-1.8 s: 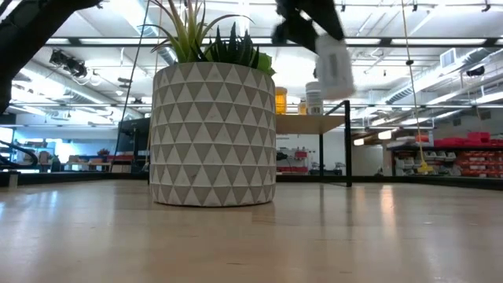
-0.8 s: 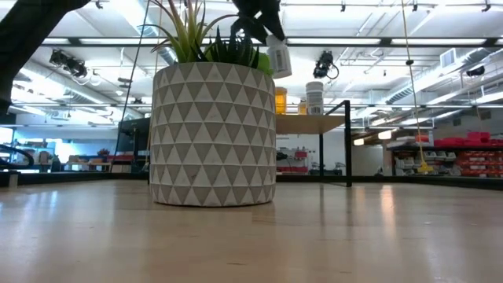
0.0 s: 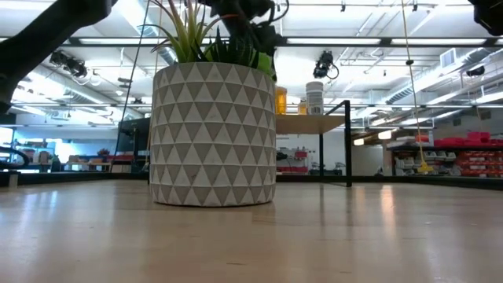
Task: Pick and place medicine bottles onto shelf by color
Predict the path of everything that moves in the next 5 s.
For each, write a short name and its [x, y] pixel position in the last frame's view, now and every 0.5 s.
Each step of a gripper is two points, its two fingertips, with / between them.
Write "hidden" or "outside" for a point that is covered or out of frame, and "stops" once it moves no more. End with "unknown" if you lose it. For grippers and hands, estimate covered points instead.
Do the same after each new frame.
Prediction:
robot's left gripper: [266, 81]/[275, 78] [267, 93]/[277, 91] [268, 94]/[277, 92] [267, 94]/[278, 92] [265, 81]/[276, 78] [261, 22]/[271, 12] outside outside outside outside [133, 8]/[133, 8]
robot's right gripper: outside outside outside outside outside [497, 90]/outside [381, 36]/[393, 71] [359, 11]/[364, 30] outside outside [369, 21]/[369, 21]

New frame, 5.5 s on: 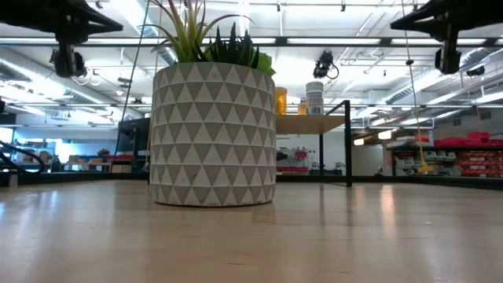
robot's left gripper: [124, 30]/[124, 29] [120, 50]/[120, 50] [119, 56]/[120, 56] [129, 23]/[129, 23] [135, 31]/[135, 31] [137, 52]/[137, 52] [140, 58]/[140, 58] [139, 68]/[139, 67] [138, 83]/[137, 82] [138, 71]/[137, 70] [135, 83]/[134, 82]
robot's right gripper: [390, 28]/[390, 29] [405, 44]/[405, 44] [407, 59]/[407, 60] [405, 41]/[405, 41] [404, 31]/[404, 32] [401, 46]/[401, 47] [395, 55]/[395, 55] [396, 65]/[396, 65] [393, 77]/[393, 77] [393, 62]/[392, 62] outside

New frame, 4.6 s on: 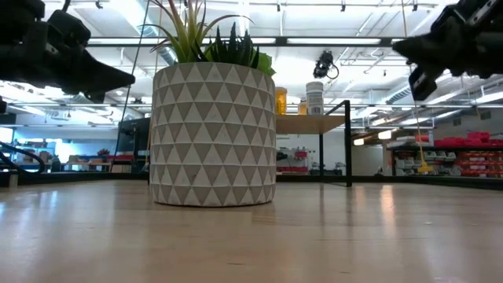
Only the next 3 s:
robot's right gripper: [392, 51]/[392, 52] outside outside stops

